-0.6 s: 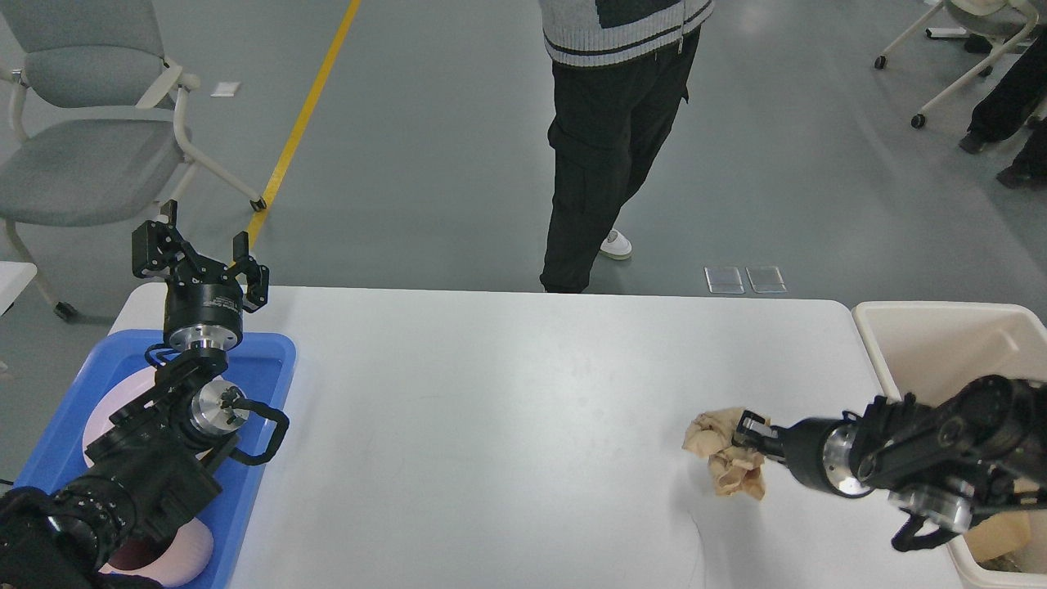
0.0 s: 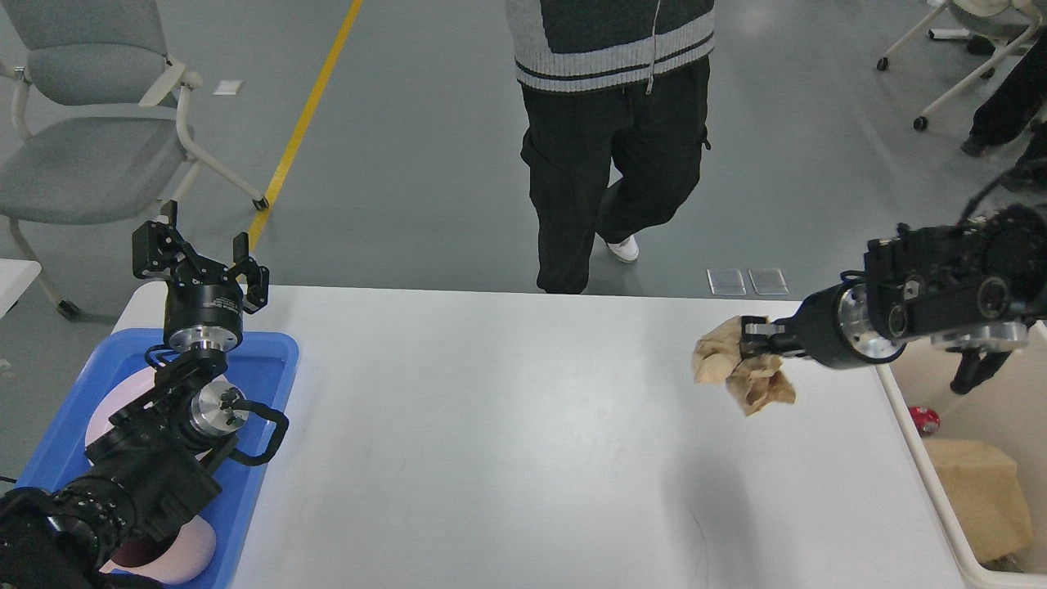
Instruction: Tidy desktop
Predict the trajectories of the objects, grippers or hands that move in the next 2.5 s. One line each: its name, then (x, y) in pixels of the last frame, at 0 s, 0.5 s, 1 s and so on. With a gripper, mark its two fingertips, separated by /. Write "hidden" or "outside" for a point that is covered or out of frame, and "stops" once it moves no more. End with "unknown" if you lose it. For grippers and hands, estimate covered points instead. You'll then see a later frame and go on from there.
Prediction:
crumpled brown paper: (741, 365) (1013, 363) (1014, 410) hidden hidden hidden
robot's right gripper: (756, 348)/(756, 348) (1043, 361)/(1043, 361) (1012, 368)/outside (972, 302)/(1025, 349) (924, 222)/(870, 268) (887, 231)/(827, 269)

